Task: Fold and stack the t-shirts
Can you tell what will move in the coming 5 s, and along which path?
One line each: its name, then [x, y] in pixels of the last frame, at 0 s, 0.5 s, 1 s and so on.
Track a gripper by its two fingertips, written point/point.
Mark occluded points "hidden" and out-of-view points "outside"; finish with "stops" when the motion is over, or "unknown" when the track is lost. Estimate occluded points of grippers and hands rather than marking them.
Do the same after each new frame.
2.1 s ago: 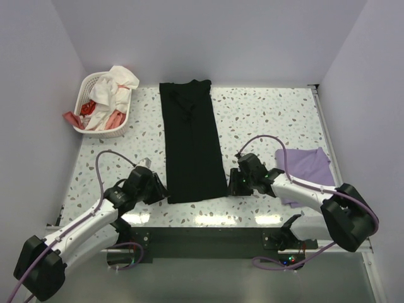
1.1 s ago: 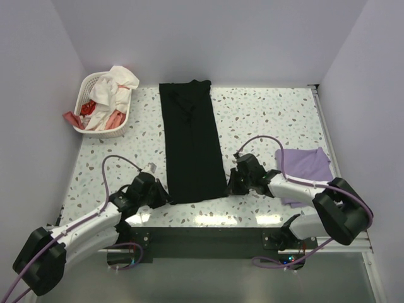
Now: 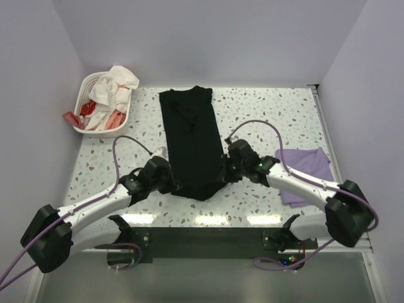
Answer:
black t-shirt: [193, 143] [192, 132] [192, 128] [192, 126] stops
robot's left gripper: [182, 185]/[182, 185] [181, 145]/[181, 145] [174, 138]/[174, 138] [170, 131]/[170, 131] [168, 131]/[170, 130] [170, 126]/[175, 123] [185, 127]/[186, 126] [178, 126]/[179, 125] [178, 126]/[180, 125] [178, 118]/[180, 116] [171, 113]/[174, 111]
robot's right gripper: [218, 179]/[218, 179] [210, 139]/[210, 139] [212, 128]/[212, 128] [214, 120]/[214, 120] [214, 115]/[216, 116] [214, 114]/[222, 117] [205, 115]/[208, 116] [209, 116]/[212, 117] [214, 109]/[222, 110] [191, 116]/[198, 115] [192, 125]/[201, 122]

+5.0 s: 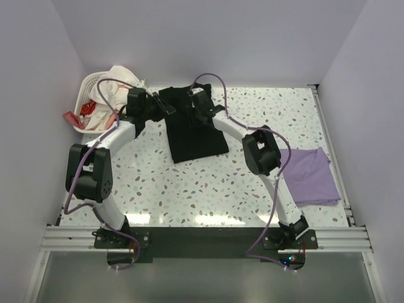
black t-shirt: [192, 124] [201, 141] [203, 160] [205, 168] stops
robot's left gripper: [172, 111]/[174, 110] [174, 144]/[177, 142] [179, 175]/[182, 173] [185, 186]/[188, 185] [189, 194]/[192, 193] [189, 193]/[192, 192] [190, 193]/[193, 192] [191, 187]/[196, 186] [204, 143]/[206, 142] [200, 158]/[200, 158] [200, 158]/[200, 158]
robot's right gripper: [192, 124]/[200, 122] [201, 146]/[210, 144] [201, 170]/[210, 167] [209, 162]/[222, 160] [210, 154]/[220, 155] [208, 156]/[209, 156] [192, 162]/[193, 162] [194, 153]/[201, 153] [231, 129]/[237, 131] [239, 128]/[245, 131] [239, 128]/[240, 128]

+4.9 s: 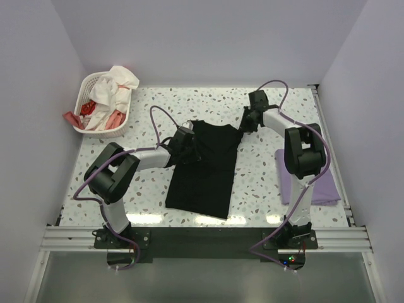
black t-shirt: [205, 169] [205, 169] [205, 168] [206, 167] [206, 167] [206, 167] [206, 167] [207, 167] [209, 168] [212, 168] [214, 169]
robot's left gripper: [200, 158]/[200, 158] [200, 157]/[200, 157] [200, 156]/[200, 156] [201, 156]/[201, 156] [201, 155]/[203, 155] [212, 144]/[219, 145] [226, 172]/[230, 173] [230, 176]/[232, 177] [232, 176]/[234, 177] [237, 174]/[241, 175] [211, 143]/[216, 142]
robot's right gripper: [239, 130]/[241, 130] [236, 117]/[239, 117] [226, 128]/[233, 128] [231, 130]/[232, 130] [233, 129]/[236, 129] [246, 129]/[253, 131] [241, 132]/[246, 134] [243, 127]/[243, 127] [239, 126]/[240, 126] [242, 122]/[244, 122] [238, 112]/[249, 114]

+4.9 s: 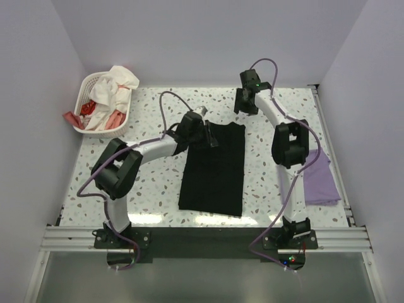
black t-shirt: [214, 169] [214, 169] [213, 167] [211, 156] [210, 153] [210, 154] [209, 155] stops
robot's left gripper: [214, 145]/[218, 144] [199, 153]/[203, 152] [191, 184]/[194, 184] [194, 177]/[195, 177] [204, 173]/[208, 173] [200, 194]/[201, 194] [198, 195]/[199, 194] [194, 196]/[196, 196] [188, 199]/[191, 199] [181, 197]/[186, 197] [179, 202]/[186, 200]
robot's right gripper: [238, 112]/[248, 113] [237, 140]/[248, 143] [220, 187]/[229, 187] [222, 163]/[230, 164] [216, 166]/[223, 167] [221, 187]/[226, 187] [228, 187]/[234, 187] [234, 193]/[240, 193] [234, 193]/[240, 194] [240, 191]/[250, 192] [238, 194]/[247, 196]

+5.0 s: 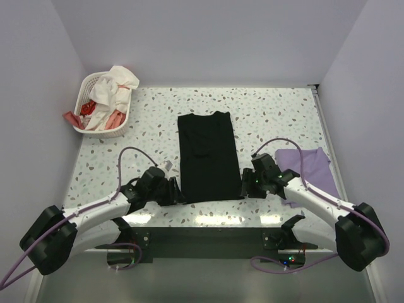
black t-shirt: [208, 158] [208, 158] [208, 160] [208, 167] [208, 162] [207, 145] [206, 129] [204, 135] [205, 159] [206, 183] [204, 171]
robot's left gripper: [179, 202]/[186, 200] [183, 200]/[188, 199] [185, 202]/[185, 201] [181, 206]/[181, 206] [185, 191]/[185, 191] [188, 144]/[188, 144] [179, 115]/[179, 115] [178, 121]/[178, 121] [177, 157]/[178, 156] [174, 172]/[174, 172] [173, 157]/[173, 157]
robot's right gripper: [238, 194]/[247, 196] [237, 196]/[244, 197] [238, 197]/[239, 197] [239, 202]/[240, 202] [237, 185]/[238, 185] [231, 138]/[232, 138] [218, 102]/[218, 102] [214, 111]/[214, 111] [222, 143]/[222, 144] [228, 163]/[229, 164] [226, 145]/[226, 145]

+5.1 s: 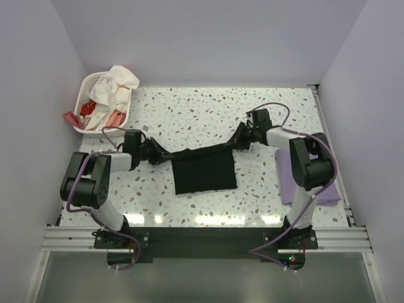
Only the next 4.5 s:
robot's left gripper: [173, 156]/[173, 156] [169, 138]/[171, 137] [185, 153]/[185, 153] [185, 146]/[185, 146] [171, 140]/[176, 137] [192, 172]/[192, 172] [193, 176]/[193, 176] [192, 176]/[192, 176] [191, 173]/[191, 173] [209, 172]/[209, 172]
robot's right gripper: [226, 146]/[226, 146] [232, 130]/[240, 134] [213, 149]/[217, 150] [219, 141]/[224, 142] [223, 138]/[228, 140] [205, 144]/[210, 145] [209, 164]/[215, 165] [207, 177]/[212, 177] [211, 181]/[214, 181] [231, 154]/[241, 157]

